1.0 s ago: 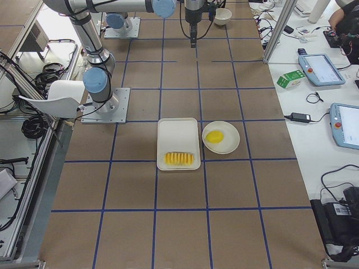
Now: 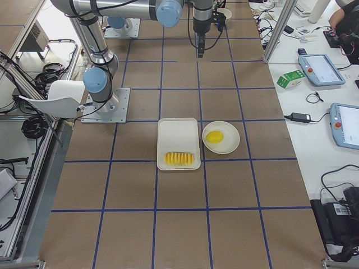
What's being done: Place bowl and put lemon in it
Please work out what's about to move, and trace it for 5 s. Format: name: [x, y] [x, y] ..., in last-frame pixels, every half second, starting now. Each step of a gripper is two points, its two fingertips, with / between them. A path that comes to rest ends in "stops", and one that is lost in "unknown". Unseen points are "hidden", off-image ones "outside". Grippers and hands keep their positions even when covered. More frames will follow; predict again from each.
yellow lemon: [214, 137] [214, 137] [214, 137] [214, 137] [214, 137] [214, 137] [215, 133] [211, 121] [200, 96] [197, 75] [197, 56]
left gripper: [200, 58]/[200, 55] [207, 85]/[207, 80] [214, 112]/[213, 105] [218, 129]/[217, 121] [219, 137]/[218, 127] [220, 144]/[219, 134] [221, 140]/[219, 130] [217, 128]/[216, 117] [205, 103]/[205, 92] [201, 82]/[201, 72] [200, 62]/[200, 52]
right gripper: outside outside outside outside outside [218, 16]/[218, 12] [218, 14]/[219, 11] [216, 17]/[216, 14] [210, 26]/[210, 23] [207, 33]/[207, 31] [205, 41]/[205, 38]

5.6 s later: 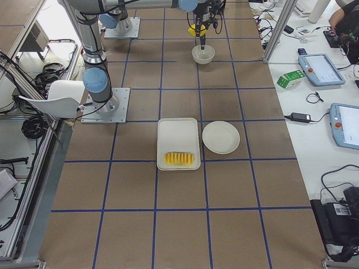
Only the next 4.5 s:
yellow lemon: [197, 30] [197, 33] [197, 35] [200, 44] [203, 53] stops
left gripper: [198, 36]/[198, 27] [198, 38]/[198, 30] [199, 41]/[199, 33] [201, 49]/[201, 42] [203, 57]/[203, 50] [203, 58]/[203, 51] [198, 48]/[198, 43] [193, 38]/[193, 34] [191, 34]/[191, 31] [195, 39]/[195, 36]

